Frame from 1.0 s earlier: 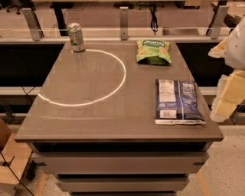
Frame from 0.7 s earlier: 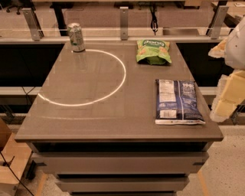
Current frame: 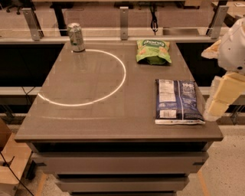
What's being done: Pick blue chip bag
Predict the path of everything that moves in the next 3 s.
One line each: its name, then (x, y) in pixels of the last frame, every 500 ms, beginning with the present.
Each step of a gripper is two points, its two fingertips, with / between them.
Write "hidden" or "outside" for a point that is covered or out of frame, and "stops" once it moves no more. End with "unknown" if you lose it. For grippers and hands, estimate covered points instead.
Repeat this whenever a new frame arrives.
robot gripper: (209, 118)/(203, 55) (194, 124)/(190, 67) (181, 131)/(179, 80) (178, 135)/(177, 89) (175, 135)/(176, 92) (177, 121)/(178, 96) (183, 105)/(183, 96)

